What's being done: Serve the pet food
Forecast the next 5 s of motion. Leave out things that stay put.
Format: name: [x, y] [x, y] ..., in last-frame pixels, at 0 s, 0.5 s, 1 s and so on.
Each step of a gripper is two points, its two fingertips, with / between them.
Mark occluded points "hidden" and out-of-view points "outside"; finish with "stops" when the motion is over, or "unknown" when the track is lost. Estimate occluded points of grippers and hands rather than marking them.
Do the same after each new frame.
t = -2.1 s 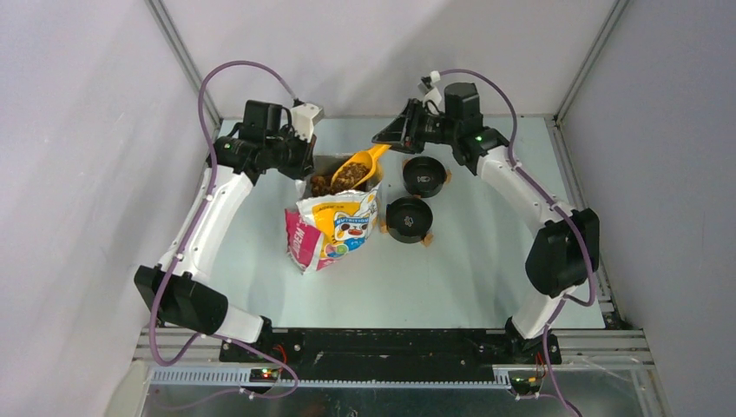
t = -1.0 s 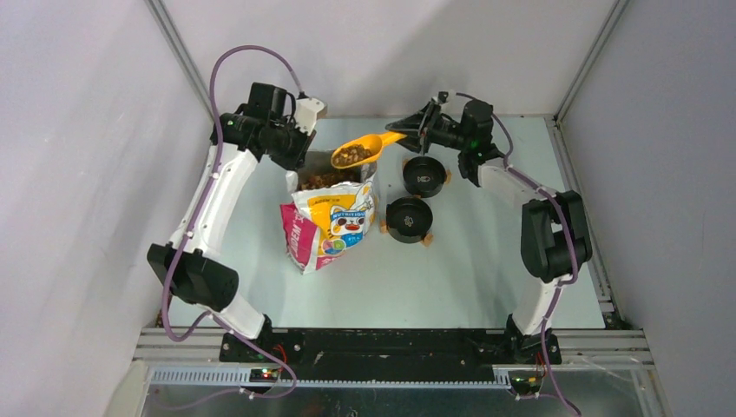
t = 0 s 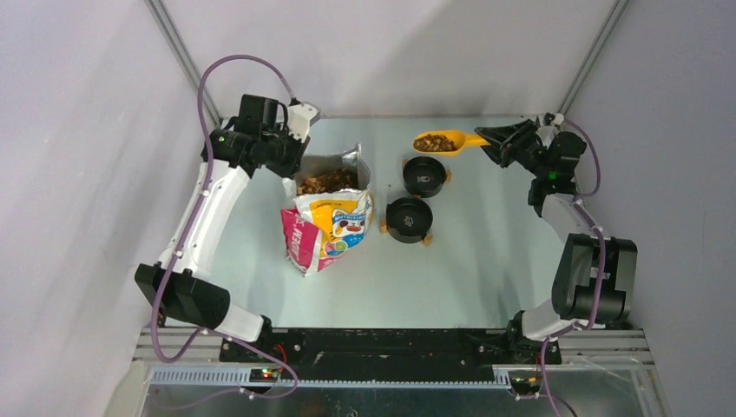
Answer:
yellow plastic scoop: [444, 143] [458, 151] [456, 159] [452, 165] [444, 158] [446, 160] [445, 160] [456, 150] [481, 110] [407, 148] [378, 163]
robot's left gripper: [299, 168]/[299, 168] [298, 173]/[298, 173] [296, 178]/[296, 178] [296, 179]/[296, 179] [296, 180]/[296, 180] [296, 180]/[296, 180] [297, 180]/[297, 180] [298, 180]/[298, 180] [300, 181]/[300, 181] [305, 184]/[305, 184] [310, 181]/[310, 181]
robot's right gripper: [476, 130]/[475, 135] [488, 140]/[488, 145] [487, 152]/[488, 158] [475, 150]/[476, 155] [464, 137]/[468, 141] [463, 140]/[468, 142] [448, 140]/[454, 139] [453, 140]/[460, 137] [511, 82]/[517, 84] [423, 117]/[428, 116] [387, 139]/[392, 135]

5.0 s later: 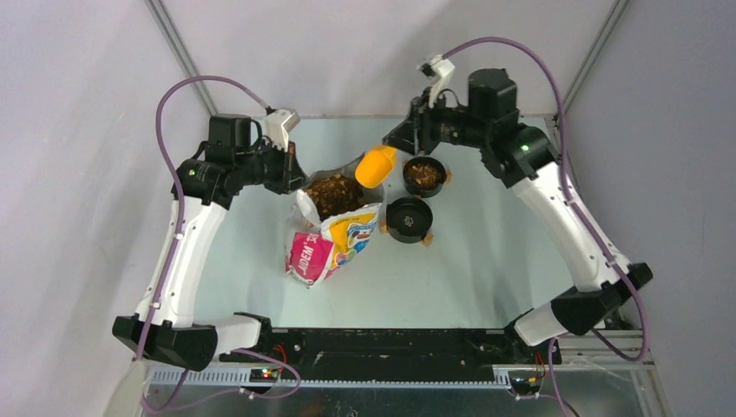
yellow plastic scoop: [376, 165] [365, 173] [360, 176] [357, 176] [353, 179] [349, 190] [345, 201] [342, 202] [350, 192] [360, 179] [370, 171]
robot's left gripper: [310, 181]/[310, 181] [301, 160]/[313, 164] [286, 161]/[305, 170] [299, 166]/[299, 166] [318, 172]/[318, 172] [322, 173]/[322, 173] [321, 173]/[321, 173] [320, 173]/[320, 173] [318, 172]/[318, 172] [315, 174]/[315, 174] [315, 178]/[315, 178]
robot's right gripper: [383, 140]/[388, 135] [360, 157]/[365, 151] [358, 158]/[363, 152] [354, 160]/[359, 154] [347, 158]/[353, 153] [344, 174]/[349, 169] [339, 192]/[344, 187] [338, 194]/[343, 191] [358, 166]/[363, 166] [377, 156]/[381, 159] [391, 146]/[393, 150]

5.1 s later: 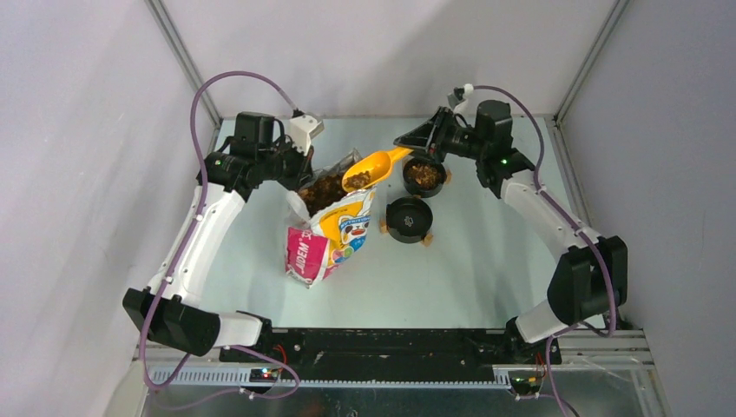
yellow plastic scoop: [371, 169] [372, 169] [367, 166] [375, 164] [413, 164] [435, 181] [439, 202] [440, 199] [446, 166] [398, 153] [356, 162]
robot's left gripper: [315, 178]/[315, 178] [314, 182]/[314, 182] [312, 186]/[312, 186] [308, 187]/[308, 187] [306, 187]/[306, 187] [304, 188]/[304, 188] [303, 192]/[303, 192] [303, 192]/[303, 192] [306, 192]/[306, 192] [306, 185]/[306, 185] [319, 177]/[319, 177]
robot's right gripper: [395, 142]/[397, 147] [396, 145]/[398, 149] [389, 144]/[389, 150] [391, 141]/[390, 147] [442, 140]/[441, 145] [462, 164]/[463, 168] [451, 185]/[456, 187] [447, 180]/[453, 179] [463, 139]/[467, 137] [412, 125]/[415, 121] [361, 139]/[365, 134]

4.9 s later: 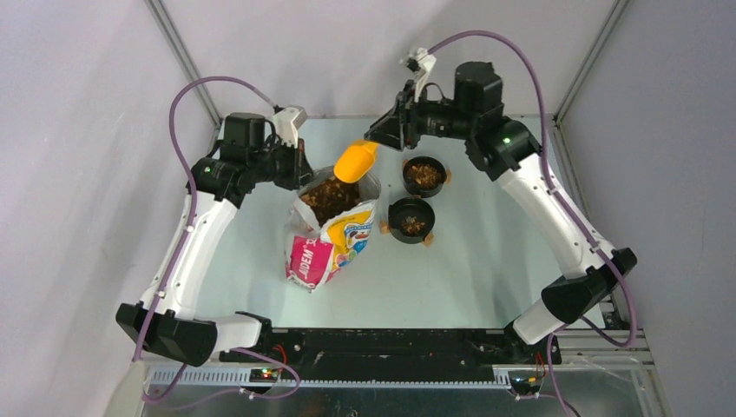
yellow plastic scoop: [357, 160] [350, 182] [341, 194] [340, 204] [346, 205] [350, 204] [350, 202] [348, 200] [351, 195] [357, 189] [361, 184]
robot's left gripper: [317, 177]/[317, 177] [318, 176]/[318, 176] [321, 175]/[321, 175] [305, 174]/[319, 181] [299, 168]/[316, 178] [298, 169]/[318, 181] [311, 185]/[311, 185] stops
robot's right gripper: [365, 135]/[369, 129] [344, 166]/[348, 159] [334, 186]/[337, 179] [334, 196]/[338, 189] [339, 200]/[342, 193] [345, 199]/[349, 193] [344, 198]/[349, 193] [346, 190]/[350, 189] [359, 178]/[363, 181] [375, 163]/[378, 168] [380, 160]/[382, 165]

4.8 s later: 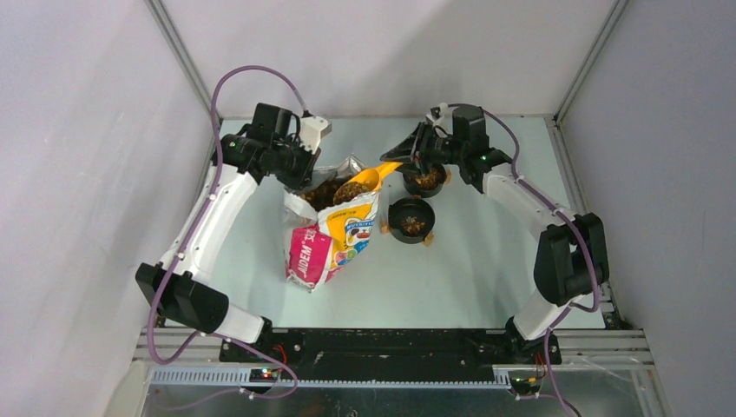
yellow plastic scoop: [361, 184] [366, 176] [362, 169] [361, 161] [382, 154] [426, 151] [439, 180] [445, 196] [443, 199] stops
robot's right gripper: [381, 159]/[384, 165] [388, 150]/[390, 156] [388, 141]/[388, 147] [384, 140]/[383, 146] [410, 134]/[409, 140] [456, 136]/[455, 142] [469, 164]/[469, 169] [471, 180]/[472, 185] [469, 186]/[472, 191] [459, 183]/[464, 186] [452, 183]/[458, 185]

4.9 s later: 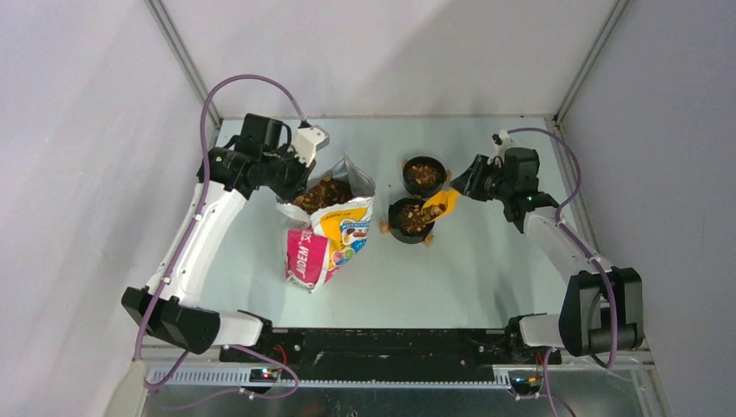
yellow plastic scoop: [440, 204] [438, 201] [436, 199] [434, 196] [441, 193] [448, 190] [446, 169] [412, 157] [360, 171] [342, 187] [342, 198]
robot's right gripper: [452, 183]/[458, 185] [444, 184]/[450, 185] [441, 180]/[447, 180] [433, 175]/[440, 172] [446, 170]/[453, 167] [450, 170]/[457, 167] [449, 171]/[455, 169] [439, 114]/[444, 111] [356, 142]/[361, 138] [333, 168]/[339, 162] [336, 175]/[342, 169]

